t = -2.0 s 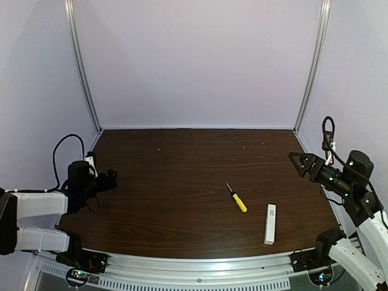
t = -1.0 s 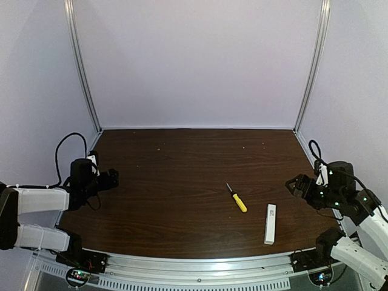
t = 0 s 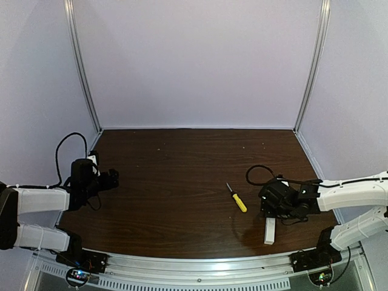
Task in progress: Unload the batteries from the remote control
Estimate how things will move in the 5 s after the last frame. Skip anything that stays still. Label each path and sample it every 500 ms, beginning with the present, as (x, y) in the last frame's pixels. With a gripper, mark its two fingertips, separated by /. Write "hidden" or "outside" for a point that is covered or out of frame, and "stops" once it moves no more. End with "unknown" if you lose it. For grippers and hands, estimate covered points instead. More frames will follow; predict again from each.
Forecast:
white remote control: (270, 224) (270, 224) (270, 224) (265, 213) (248, 201) (219, 202) (218, 216) (217, 217) (216, 217) (214, 216) (213, 215)
white battery cover: (271, 224) (271, 224) (271, 223) (266, 212) (249, 200) (219, 201) (218, 216) (217, 216) (216, 217) (214, 215) (213, 215)
left gripper: (117, 172)/(118, 184) (117, 172)/(118, 184) (117, 172)/(118, 184) (118, 171)/(118, 184) (119, 170)/(119, 184) (134, 178)/(129, 192) (155, 188)/(160, 203) (177, 198)/(178, 219) (188, 202)/(186, 222) (194, 205)/(191, 220) (195, 205)/(192, 219)
right gripper: (262, 214)/(277, 215) (263, 218)/(277, 219) (264, 220)/(276, 221) (259, 207)/(270, 206) (238, 190)/(247, 187) (203, 197)/(211, 191) (201, 218)/(206, 209) (201, 220)/(205, 210) (199, 220)/(203, 210) (197, 218)/(201, 209) (195, 217)/(200, 208)

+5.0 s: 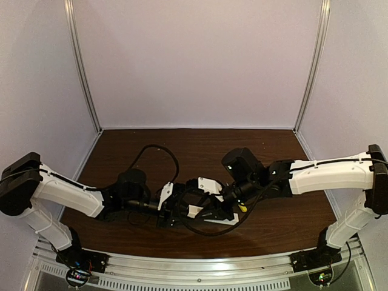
white remote control: (213, 215) (212, 216) (208, 213) (205, 211) (202, 209) (201, 210) (200, 210) (199, 212) (201, 212) (203, 211) (205, 211)
white battery cover: (213, 215) (212, 215) (208, 212) (205, 209) (202, 208) (201, 209) (200, 209) (199, 210) (201, 210) (203, 210) (205, 210)
left gripper: (195, 206)/(192, 219) (195, 206)/(192, 219) (192, 205)/(189, 217) (189, 205)/(186, 215) (186, 203)/(184, 215) (185, 202)/(183, 217) (184, 200)/(183, 222) (185, 202)/(184, 220) (188, 205)/(186, 215) (191, 206)/(189, 216) (194, 206)/(193, 216)
right gripper: (195, 217)/(200, 208) (194, 218)/(199, 209) (197, 217)/(202, 208) (200, 217)/(205, 207) (206, 217)/(210, 206) (205, 217)/(210, 207) (203, 217)/(208, 207) (203, 218)/(208, 208) (204, 216)/(209, 207) (215, 197)/(219, 192) (226, 178)/(230, 177)

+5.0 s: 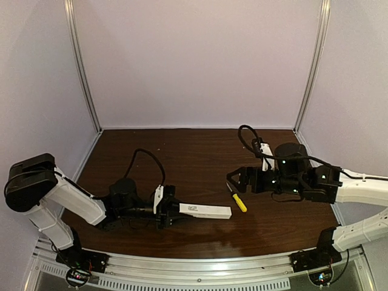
right gripper: (227, 176)/(230, 176) (222, 196)/(224, 194) (217, 200)/(219, 198) (215, 205)/(218, 202) (216, 203)/(219, 201) (221, 205)/(223, 203) (224, 207)/(225, 204) (217, 208)/(219, 205) (218, 210)/(219, 208) (219, 209)/(221, 207) (221, 207)/(223, 204)

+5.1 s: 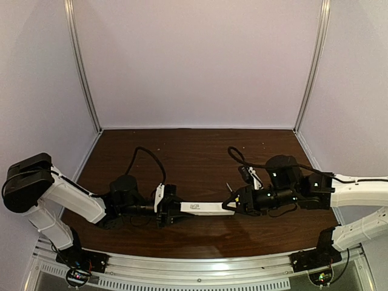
white remote control: (207, 209) (208, 209) (208, 207) (212, 202) (208, 195) (208, 194) (209, 201) (209, 202) stops
white battery cover: (207, 207) (208, 207) (208, 205) (212, 200) (208, 194) (208, 193) (209, 199) stops
left gripper: (196, 204)/(195, 215) (196, 204)/(196, 215) (196, 203)/(196, 214) (201, 198)/(200, 209) (197, 192)/(197, 203) (196, 191)/(195, 202) (197, 196)/(196, 207) stops
right gripper: (222, 206)/(224, 204) (228, 208)/(229, 206) (235, 207)/(236, 205) (239, 195)/(240, 194) (243, 189)/(244, 188) (240, 192)/(241, 190) (230, 198)/(232, 196) (228, 200)/(229, 198) stops

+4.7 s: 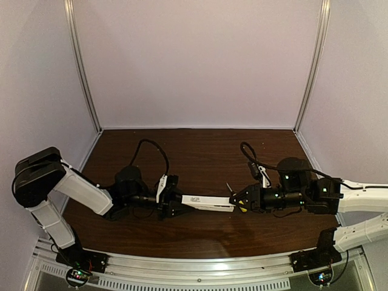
white remote control: (208, 204) (208, 204) (207, 202) (207, 200) (207, 199) (205, 197) (203, 195) stops
white battery cover: (209, 201) (208, 200) (207, 197) (206, 195) (209, 187) (216, 174) (230, 161) (249, 160) (257, 170) (255, 183) (252, 187)
left gripper: (197, 198)/(196, 209) (197, 198)/(196, 208) (197, 196)/(196, 207) (197, 195)/(196, 207) (197, 195)/(196, 206) (195, 193)/(194, 203) (193, 191)/(193, 201) stops
right gripper: (229, 202)/(230, 199) (230, 202)/(230, 199) (228, 199)/(229, 196) (228, 196)/(229, 193) (230, 189)/(231, 186) (238, 178)/(238, 176) (249, 167)/(250, 164) (264, 166)/(265, 164) (270, 174)/(271, 172) (268, 185)/(269, 183) (266, 188)/(267, 186)

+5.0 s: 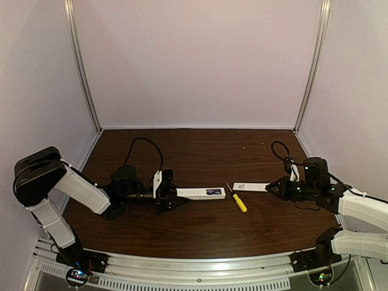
white remote control: (201, 193) (201, 193) (201, 193) (201, 193) (201, 206) (205, 211) (207, 213) stops
left gripper: (191, 190)/(190, 200) (191, 190)/(190, 200) (191, 190)/(190, 200) (191, 190)/(190, 200) (193, 201)/(191, 211) (196, 207)/(195, 216) (199, 209)/(198, 218) (198, 210)/(197, 221) (190, 206)/(192, 225) (180, 197)/(185, 220) (174, 192)/(181, 216)
right gripper: (266, 189)/(267, 186) (266, 189)/(268, 187) (266, 189)/(269, 188) (267, 186)/(272, 186) (261, 182)/(267, 181) (258, 183)/(264, 182) (256, 185)/(262, 183) (254, 186)/(260, 185) (250, 184)/(255, 182) (241, 190)/(247, 188) (233, 202)/(242, 198)

